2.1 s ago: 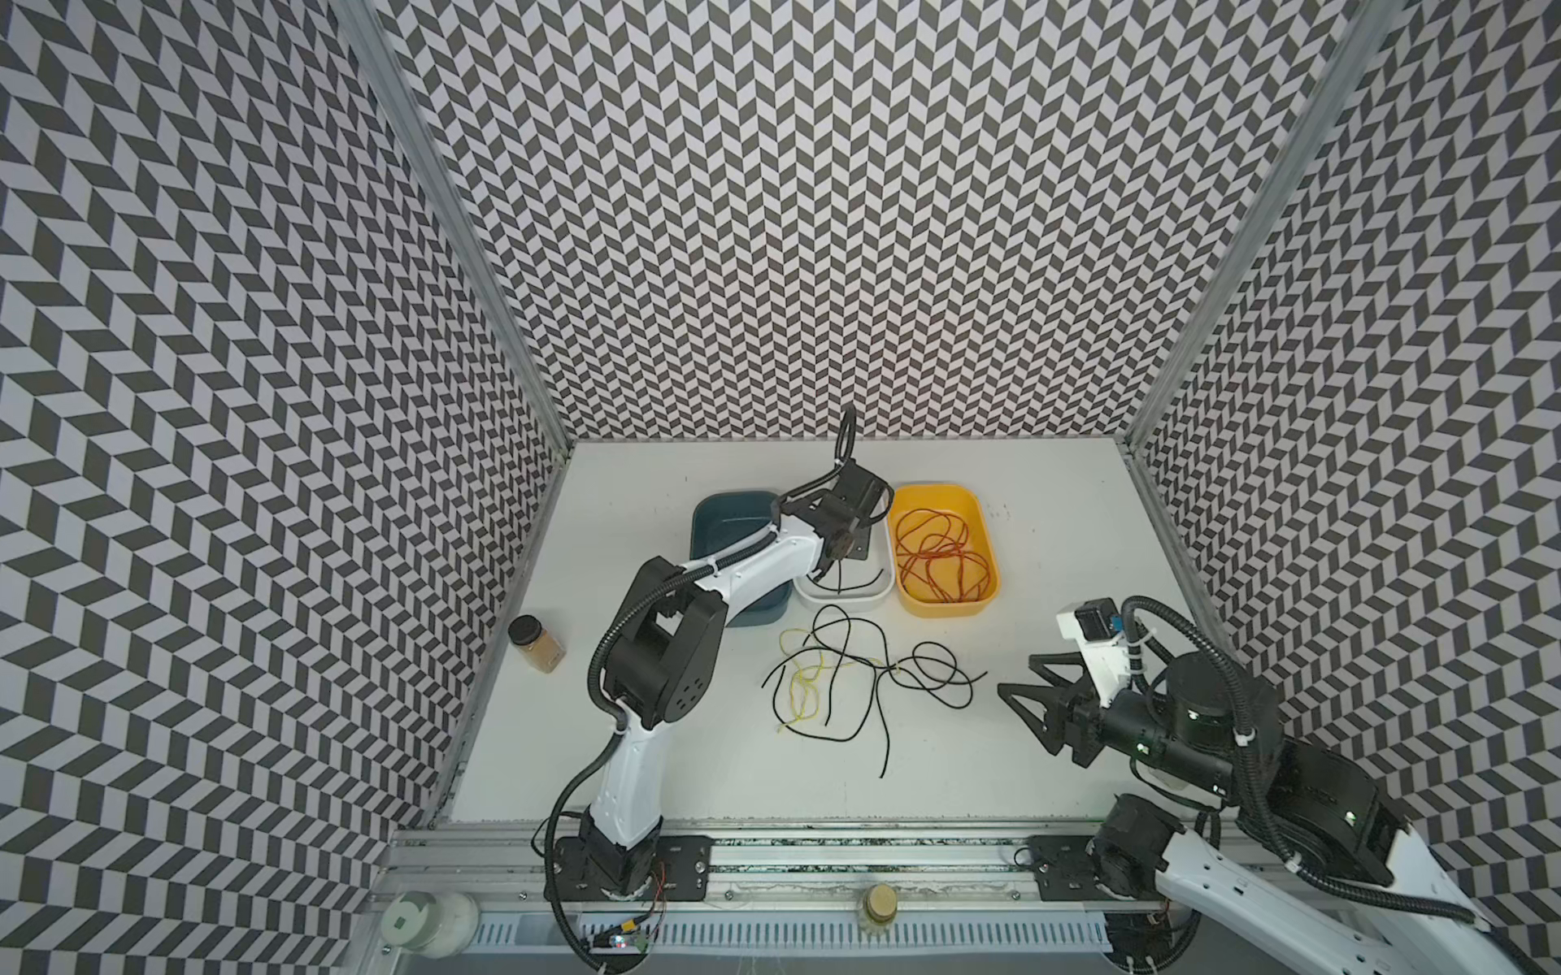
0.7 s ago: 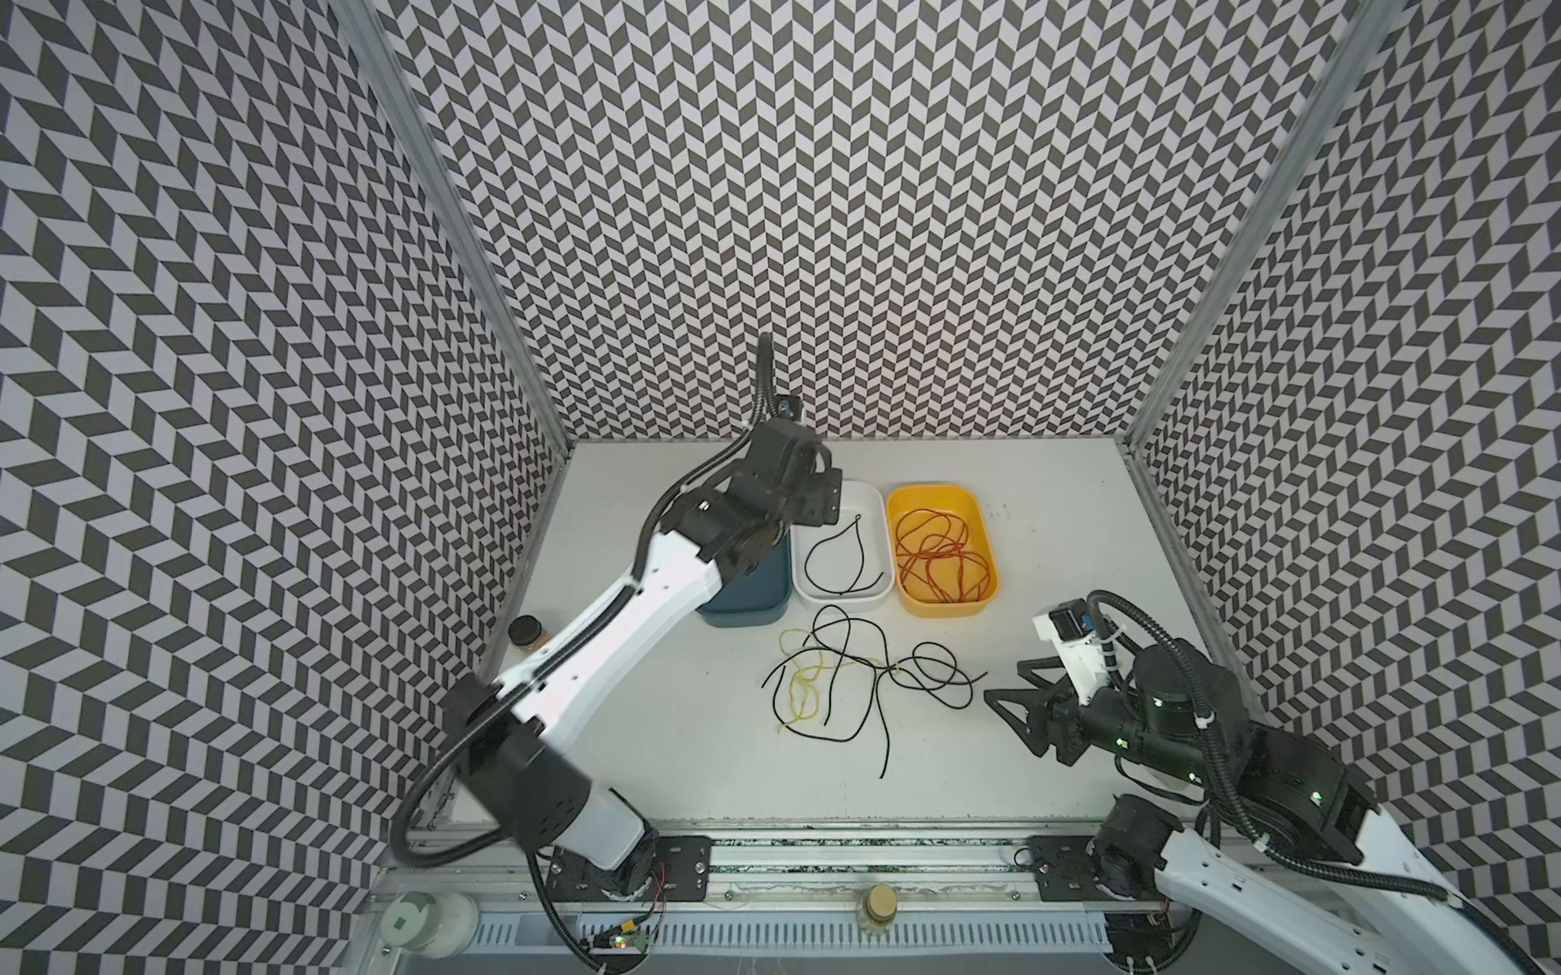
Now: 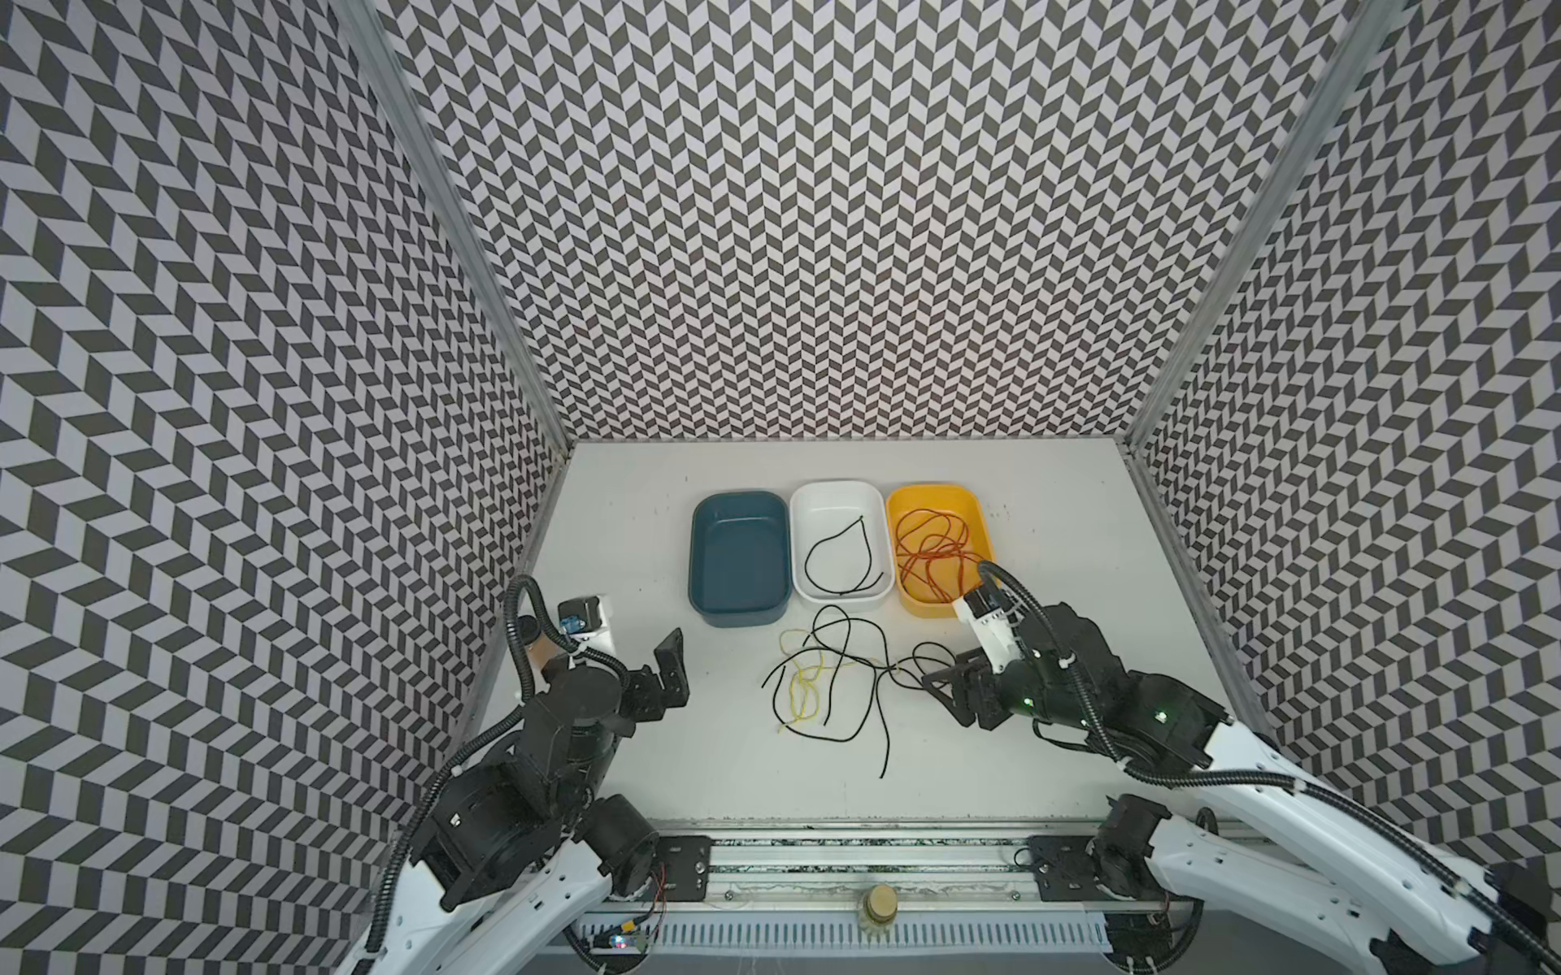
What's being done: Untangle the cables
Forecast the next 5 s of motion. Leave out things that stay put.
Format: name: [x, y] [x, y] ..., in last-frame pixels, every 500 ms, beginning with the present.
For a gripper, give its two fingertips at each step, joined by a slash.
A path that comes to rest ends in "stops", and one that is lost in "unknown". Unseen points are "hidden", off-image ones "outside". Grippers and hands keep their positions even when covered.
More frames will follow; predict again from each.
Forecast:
black cable: [829, 673] [829, 673] [829, 673] [829, 673] [829, 669] [825, 650] [834, 628] [848, 599] [866, 558] [856, 517] [856, 505]
robot's right gripper: [922, 678]/[953, 659] [885, 665]/[916, 650] [856, 658]/[883, 644] [827, 622]/[852, 611] [838, 625]/[843, 623] [850, 589]/[850, 589] [879, 564]/[879, 564] [898, 530]/[898, 530] [918, 489]/[918, 489] [898, 453]/[898, 453] [896, 424]/[896, 424]

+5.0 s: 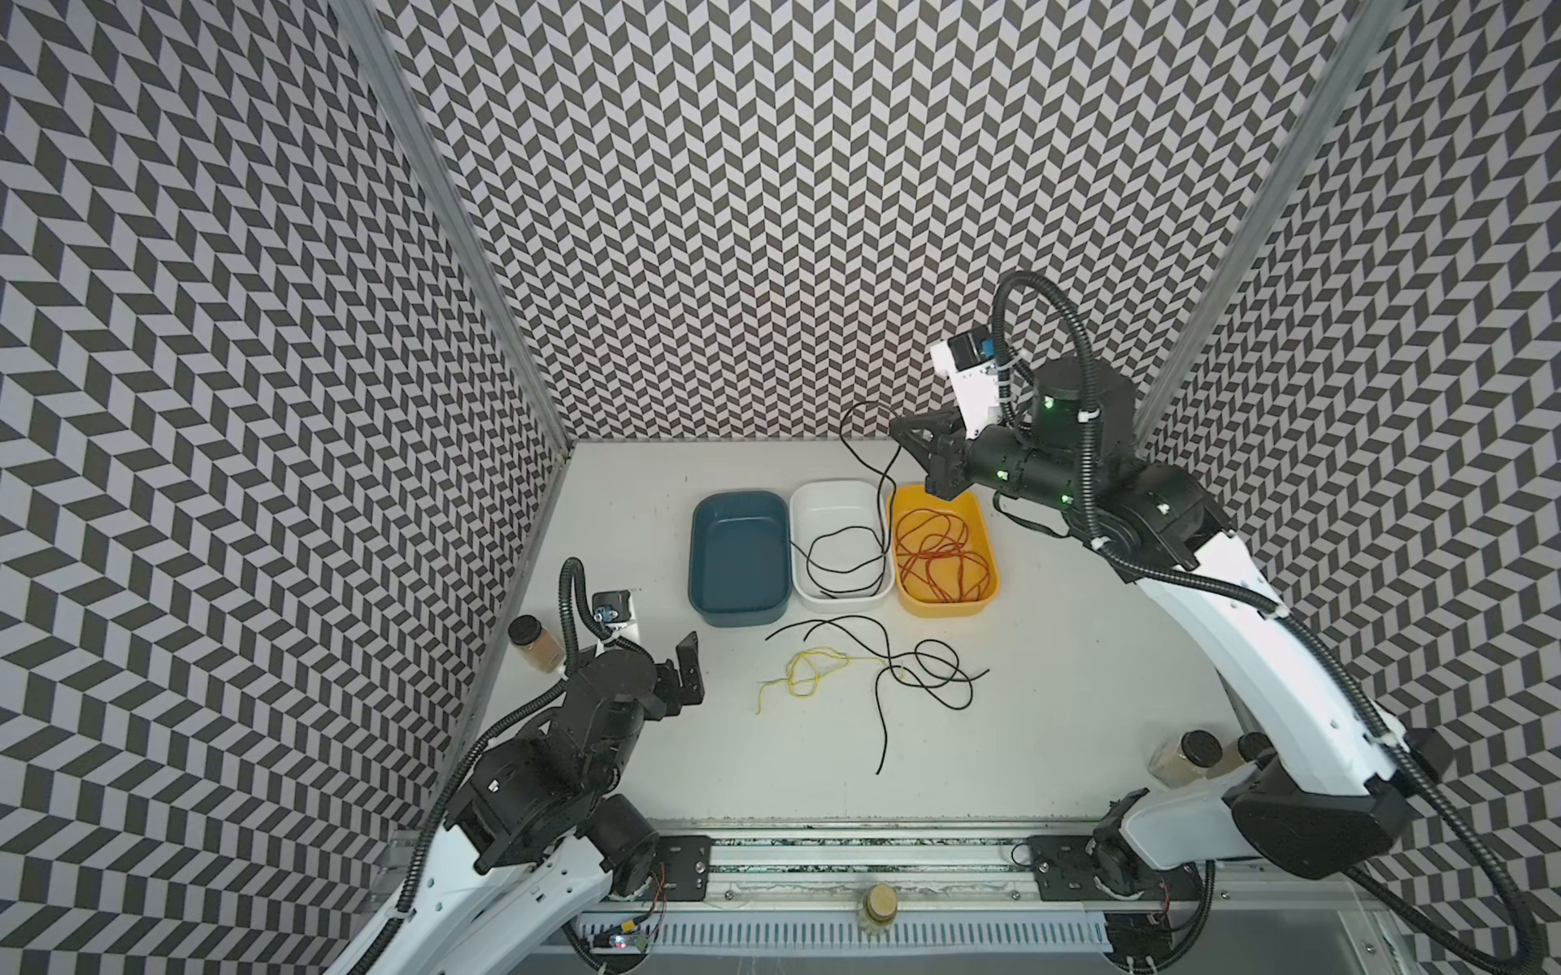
black cable: [856, 505] [849, 514] [849, 522] [848, 533] [845, 544] stops
robot's right gripper: [896, 424]/[896, 424] [881, 438]/[881, 438] [869, 458]/[869, 458] [866, 477]/[866, 477] [852, 500]/[852, 500] [849, 519]/[849, 519] [852, 530]/[852, 530] [853, 526]/[853, 526] [856, 516]/[857, 515] [846, 514]/[862, 511] [838, 473]/[866, 467]

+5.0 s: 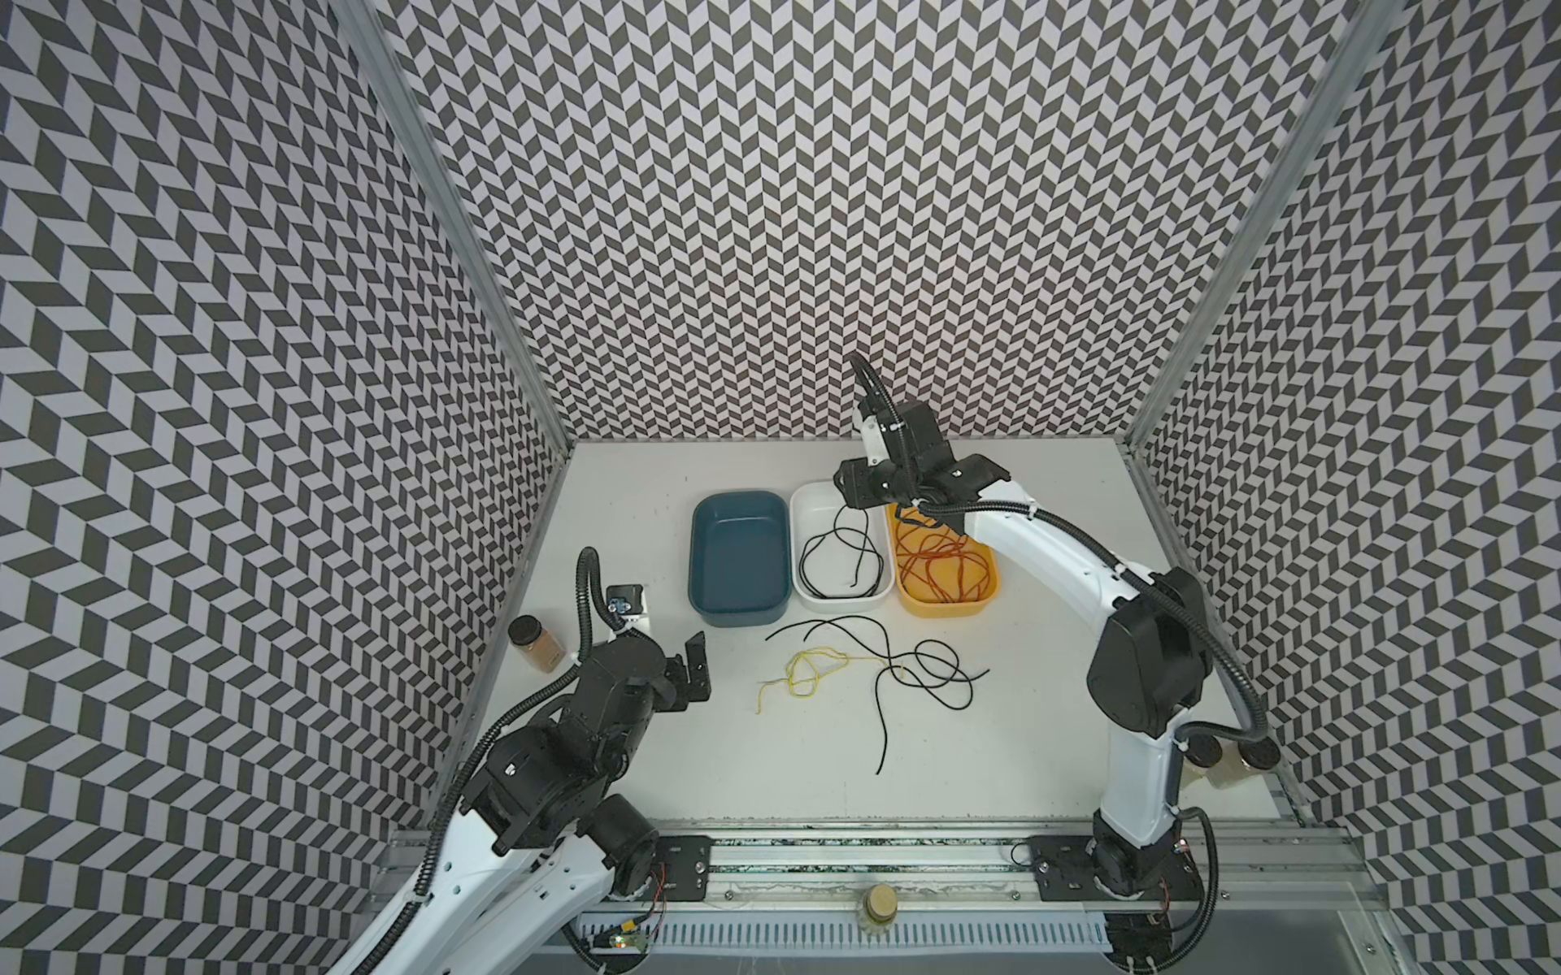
black cable: [854, 668] [854, 668] [854, 668] [854, 668] [854, 668] [854, 668] [854, 666] [854, 670] [854, 675] [866, 648] [878, 614]
black cable: [915, 663] [915, 663] [915, 663] [915, 663] [915, 663] [915, 663] [913, 667] [893, 680] [868, 695] [866, 692] [850, 743]
robot's right gripper: [838, 473]/[866, 467] [842, 472]/[880, 464] [851, 511]/[889, 500] [862, 602]/[898, 585] [896, 666]/[923, 655] [884, 659]/[902, 652] [879, 648]/[891, 645] [868, 653]/[868, 653] [848, 653]/[848, 653] [863, 613]/[863, 613] [884, 578]/[884, 578]

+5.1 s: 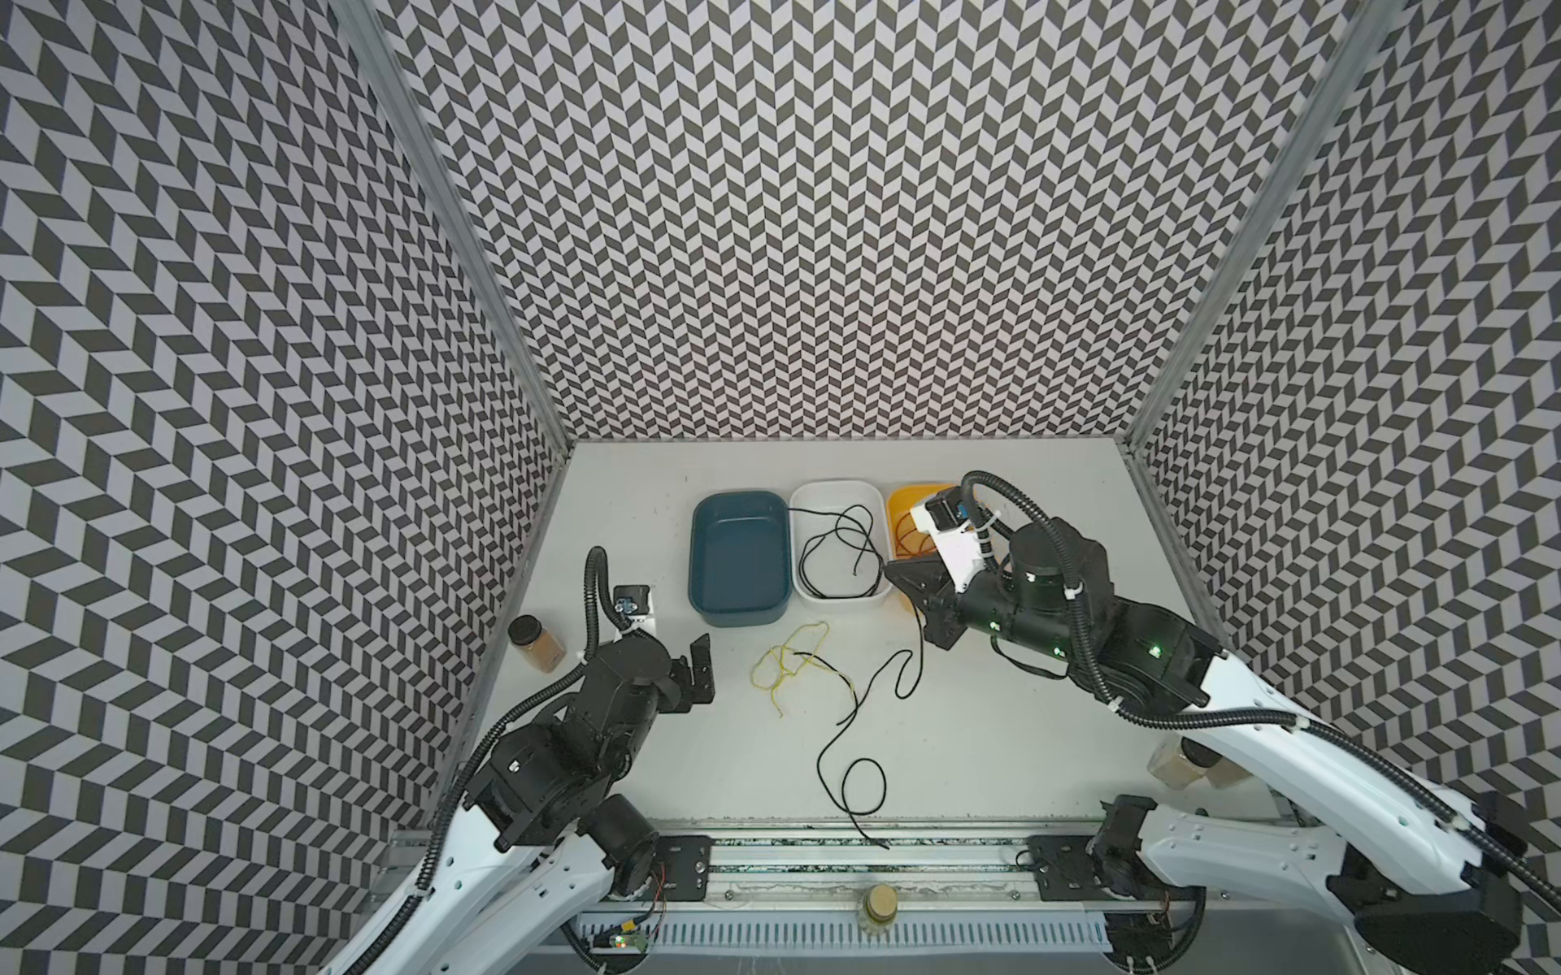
black cable: [881, 607] [878, 541] [866, 492] [870, 476] [861, 497] [852, 518] [849, 525] [851, 532] [849, 538] [849, 545] [845, 552]
robot's right gripper: [887, 568]/[887, 568] [900, 485]/[900, 485] [880, 416]/[880, 416] [877, 421]/[877, 421] [846, 465]/[846, 465] [846, 494]/[846, 494] [846, 475]/[846, 475] [854, 519]/[854, 519] [855, 537]/[855, 537] [853, 535]/[853, 535] [844, 562]/[844, 562]

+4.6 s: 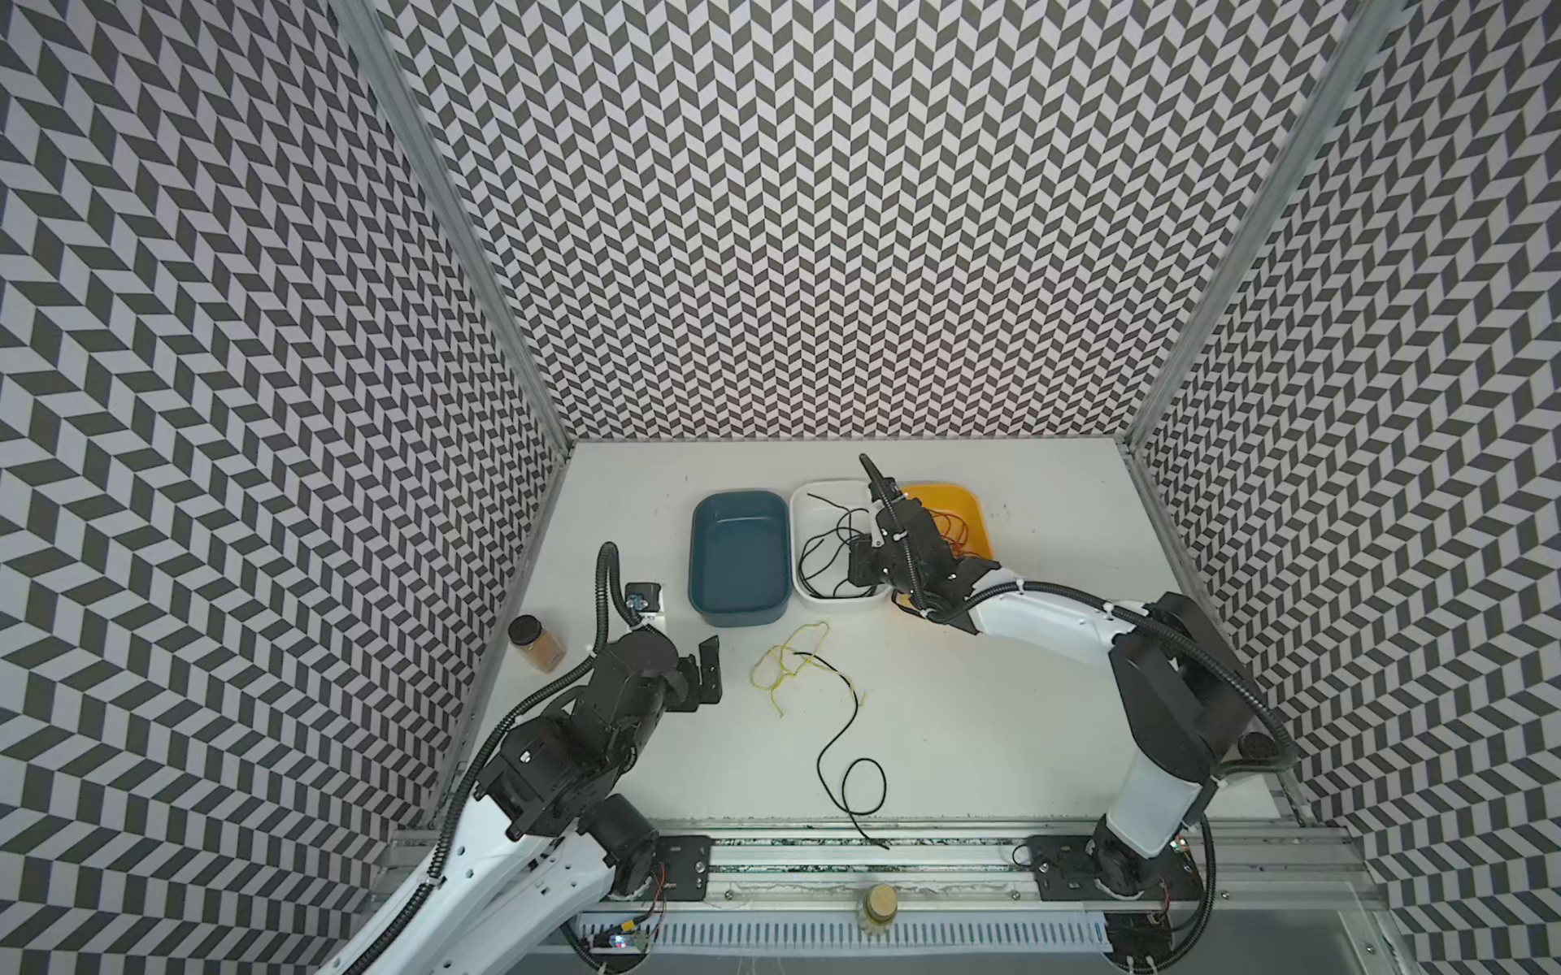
thin yellow cable: [810, 673] [810, 673] [810, 673] [810, 673] [810, 673] [810, 673] [809, 674] [810, 683] [823, 685] [842, 634] [859, 616]
robot's left gripper: [644, 641]/[716, 642] [645, 641]/[717, 642] [645, 641]/[718, 642] [646, 641]/[718, 643] [648, 642]/[720, 643] [646, 642]/[718, 643] [646, 642]/[718, 643] [646, 642]/[718, 643] [646, 642]/[718, 643] [648, 643]/[719, 644] [691, 648]/[756, 660]
robot's right gripper: [852, 540]/[853, 540] [841, 561]/[841, 561] [830, 549]/[846, 546] [842, 553]/[866, 546] [858, 685]/[880, 670] [852, 701]/[869, 691] [856, 692]/[868, 687] [856, 680]/[856, 680] [870, 658]/[870, 658] [891, 621]/[891, 621] [905, 610]/[905, 610]

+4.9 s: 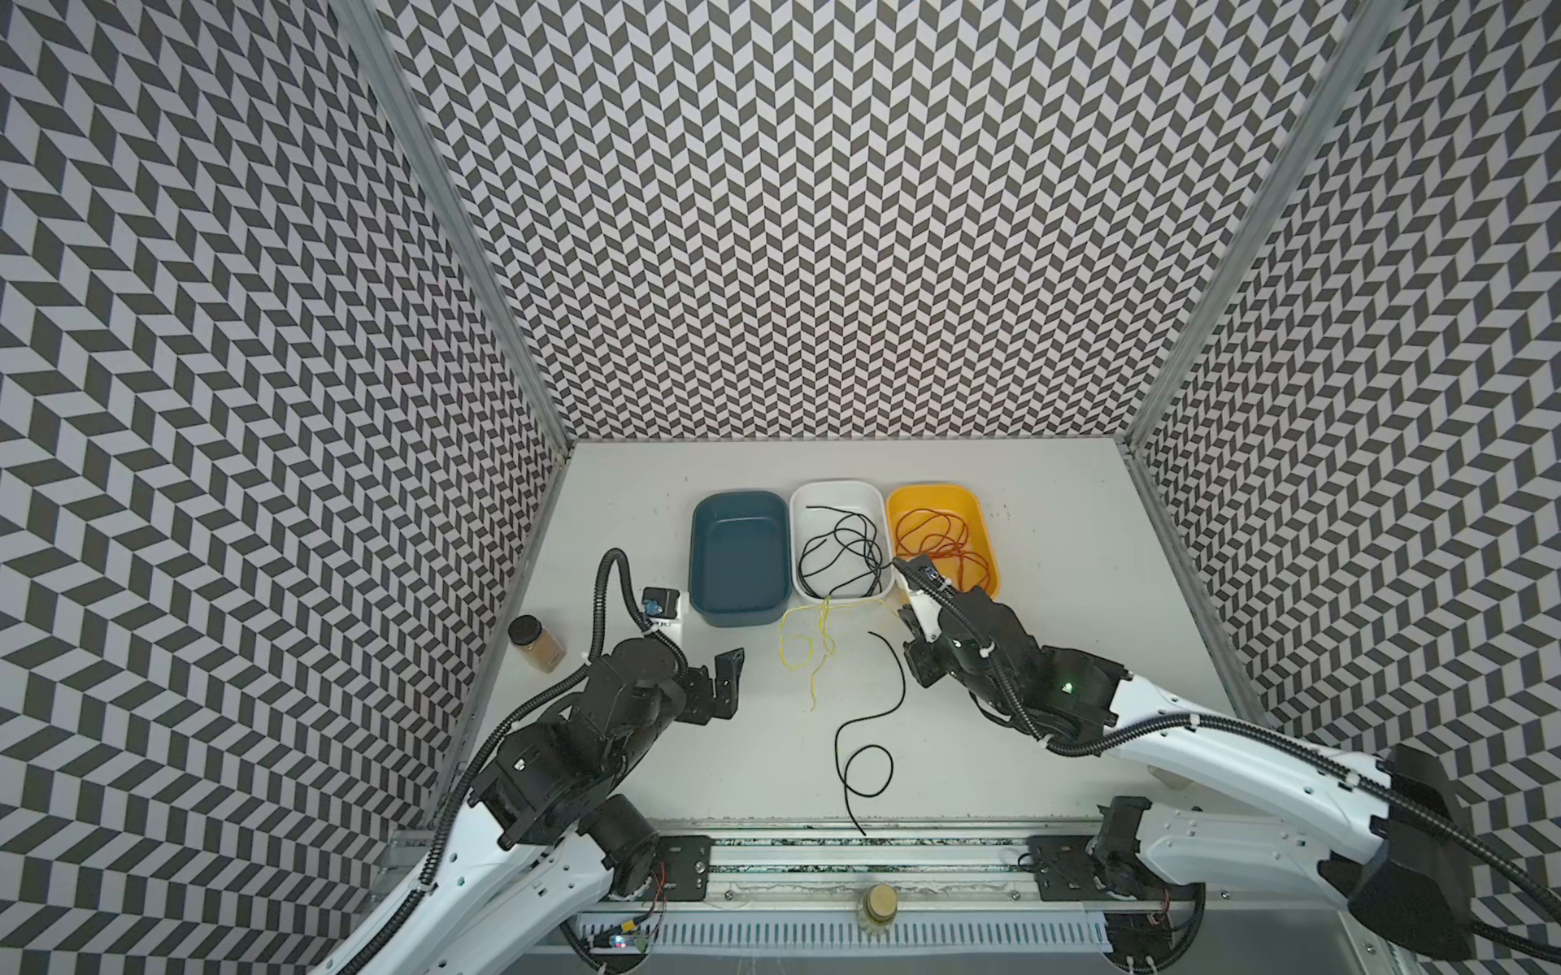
thin yellow cable: [805, 651] [815, 659] [819, 661] [819, 657] [817, 652] [786, 633] [732, 578] [738, 551] [745, 562] [752, 573] [756, 579]
thin yellow cable: [856, 614] [868, 622] [876, 629] [884, 641] stops
robot's left gripper: [674, 645]/[743, 654] [745, 660]/[799, 669] [785, 665]/[803, 664] [797, 664]/[804, 663] [802, 661]/[803, 660] [788, 638]/[789, 638] [722, 579]/[724, 579] [727, 547]/[728, 546] [733, 539]/[735, 539] [748, 552]/[750, 551] [737, 544]/[759, 542]
robot's right gripper: [902, 609]/[902, 609] [911, 627]/[911, 627] [914, 633]/[914, 633] [912, 633]/[912, 633] [903, 641]/[909, 636] [886, 660]/[907, 641] [891, 670]/[919, 648] stops

